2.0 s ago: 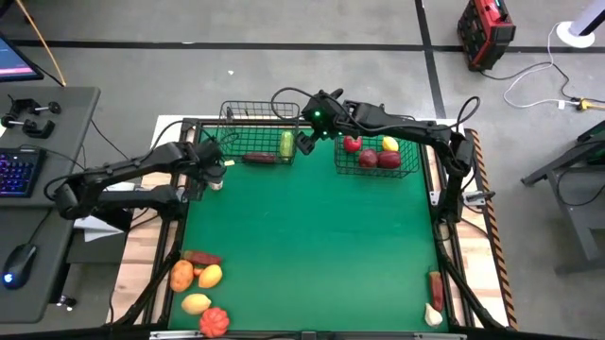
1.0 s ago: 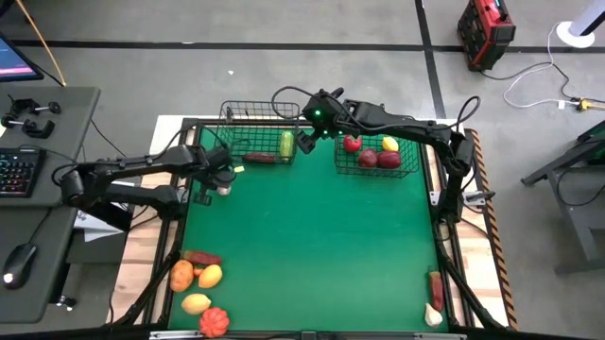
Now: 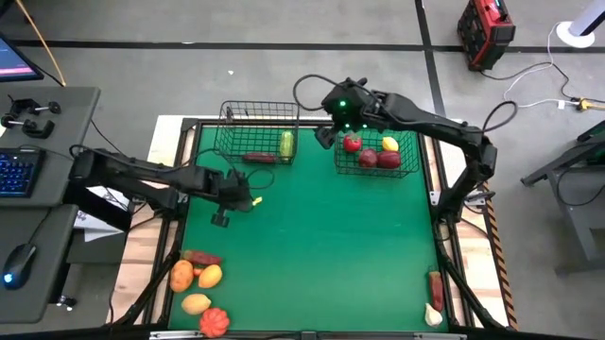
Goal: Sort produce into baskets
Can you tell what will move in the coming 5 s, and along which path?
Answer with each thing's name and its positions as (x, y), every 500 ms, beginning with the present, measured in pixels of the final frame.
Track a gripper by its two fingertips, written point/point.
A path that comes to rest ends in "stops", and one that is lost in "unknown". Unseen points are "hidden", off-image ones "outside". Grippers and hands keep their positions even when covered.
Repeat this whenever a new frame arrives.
white garlic bulb: hidden hidden (240, 197) hidden hidden hidden hidden hidden hidden (269, 128) (269, 129)
robot's left gripper: (241, 202)/(241, 202) (241, 194)/(243, 199) (232, 194)/(239, 207) (237, 190)/(241, 205) (241, 191)/(241, 206) (241, 193)/(241, 207) (242, 200)/(242, 206) (245, 147)/(248, 156) (250, 111)/(257, 121) (250, 122)/(261, 133) (245, 175)/(253, 182)
robot's right gripper: (314, 130)/(329, 114) (319, 130)/(333, 113) (325, 132)/(338, 113) (325, 132)/(338, 114) (323, 130)/(337, 112) (323, 130)/(337, 112) (323, 130)/(337, 113) (320, 127)/(335, 110) (321, 127)/(336, 113) (327, 134)/(342, 118) (335, 169)/(343, 148)

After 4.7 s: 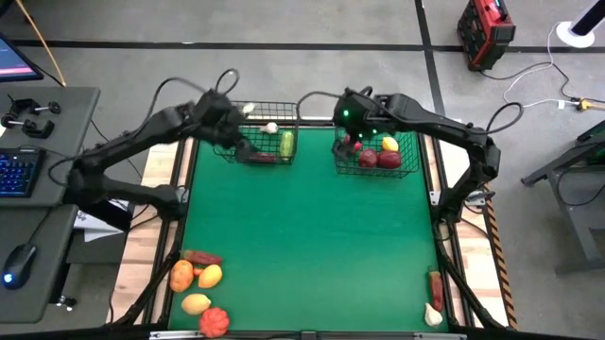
yellow mango: (210, 276) (210, 276) (210, 276) (210, 276) hidden hidden (219, 278) (261, 240) (327, 171) (349, 152) (348, 159)
robot's left gripper: (251, 141)/(260, 150) (243, 195)/(253, 201) (249, 217)/(257, 228) (211, 251)/(217, 266) (206, 266)/(216, 283) (206, 269)/(217, 284) (209, 274)/(216, 285) (257, 230)/(260, 244) (333, 168)/(338, 178) (360, 129)/(370, 140) (356, 157)/(362, 168)
robot's right gripper: (335, 147)/(348, 129) (335, 192)/(341, 173) (315, 237)/(312, 215) (303, 242)/(314, 225) (305, 247)/(316, 230) (312, 249)/(321, 230) (314, 251)/(323, 231) (319, 212)/(328, 194) (347, 151)/(363, 138) (347, 149)/(364, 133) (356, 161)/(370, 142)

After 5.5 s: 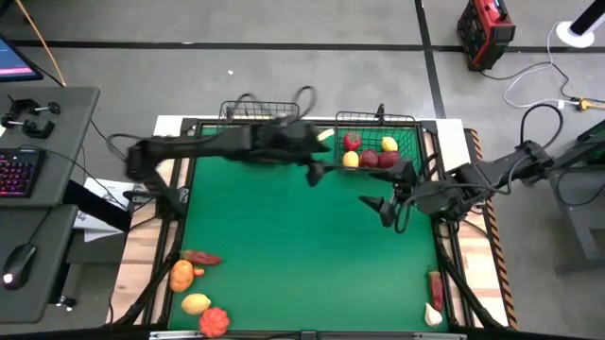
reddish sweet potato: (436, 290) (436, 290) (436, 290) (436, 290) (436, 292) (422, 285) (407, 272) (403, 263) stops
robot's left gripper: (331, 151)/(338, 167) (271, 202)/(276, 218) (263, 211)/(267, 227) (266, 210)/(269, 228) (266, 210)/(269, 227) (266, 210)/(269, 227) (265, 211)/(269, 227) (265, 214)/(269, 230) (255, 193)/(244, 208) (256, 188)/(249, 203) (267, 198)/(263, 212)
robot's right gripper: (359, 195)/(370, 175) (339, 196)/(352, 180) (389, 288)/(406, 272) (424, 295)/(436, 273) (438, 308)/(444, 284) (420, 295)/(427, 272) (397, 279)/(403, 257) (388, 256)/(388, 253) (329, 199)/(330, 198) (381, 251)/(384, 239) (394, 270)/(399, 253)

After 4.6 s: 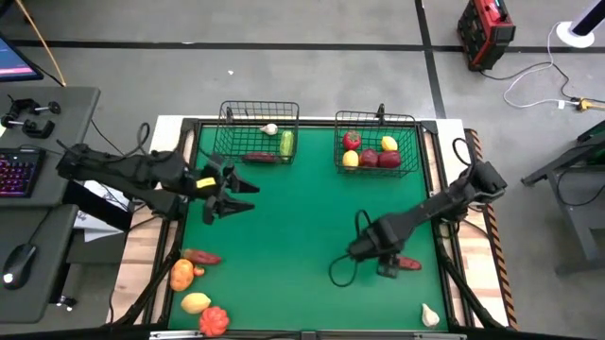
reddish sweet potato: (402, 262) (402, 262) (392, 262) (320, 202) (285, 130) (276, 143) (274, 144) stops
reddish sweet potato: (201, 257) (201, 257) (201, 257) (201, 257) (201, 257) (201, 257) (201, 257) (201, 257) hidden hidden (267, 148)
robot's left gripper: (260, 191)/(254, 206) (267, 198)/(263, 212) (265, 193)/(256, 207) (228, 153)/(214, 171) (249, 179)/(238, 194) (246, 195)/(233, 210) (263, 227)/(261, 241) (206, 251)/(209, 269) (208, 249)/(209, 268) (214, 252)/(214, 255) (266, 185)/(267, 187)
robot's right gripper: (392, 259)/(395, 243) (393, 270)/(399, 253) (391, 265)/(393, 259) (311, 211)/(314, 206) (278, 132)/(283, 129) (267, 131)/(282, 121) (307, 165)/(316, 145) (354, 194)/(367, 176) (354, 206)/(366, 191) (354, 209)/(366, 194) (346, 206)/(358, 191)

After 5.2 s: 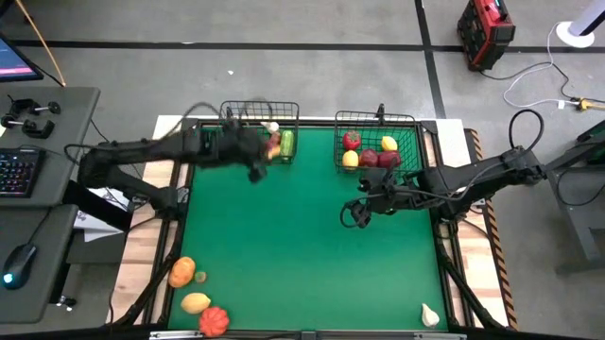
small red strawberry: (200, 277) (199, 278) (199, 278) hidden hidden hidden hidden hidden (300, 195) (341, 156) (354, 137)
robot's left gripper: (262, 146)/(264, 149) (252, 123)/(262, 133) (247, 208)/(251, 223) (210, 260)/(211, 279) (202, 269)/(196, 288) (200, 269)/(194, 287) (201, 273)/(198, 287) (202, 273)/(201, 279) (286, 211)/(287, 217) (347, 150)/(350, 155) (355, 136)/(360, 141)
robot's right gripper: (345, 204)/(358, 190) (344, 203)/(357, 189) (345, 206)/(357, 191) (345, 206)/(357, 191) (345, 206)/(357, 191) (344, 207)/(356, 192) (341, 212)/(353, 197) (340, 211)/(351, 196) (339, 165)/(350, 150) (345, 149)/(358, 137) (346, 148)/(359, 136)

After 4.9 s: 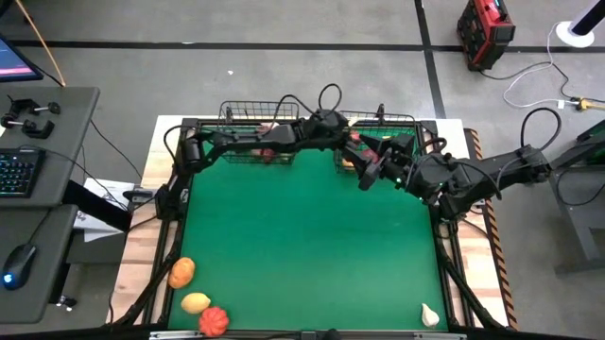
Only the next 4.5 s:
small red strawberry: (354, 137) (354, 138) hidden (340, 157) stops
white garlic bulb: (429, 316) (429, 316) (429, 316) (429, 316) (429, 316) (430, 317) (431, 317) hidden (305, 208) (271, 124)
robot's left gripper: (355, 136)/(360, 141) (353, 136)/(360, 143) (335, 181)/(338, 193) (295, 220)/(297, 233) (281, 226)/(284, 239) (282, 226)/(284, 239) (284, 222)/(285, 234) (245, 163)/(243, 175) (213, 145)/(204, 156) (225, 160)/(213, 173)
robot's right gripper: (346, 148)/(359, 136) (345, 149)/(359, 137) (344, 174)/(356, 158) (365, 250)/(374, 235) (423, 330)/(436, 312) (425, 328)/(439, 311) (434, 332)/(441, 319) (411, 310)/(415, 304) (303, 220)/(306, 217) (266, 133)/(271, 130)

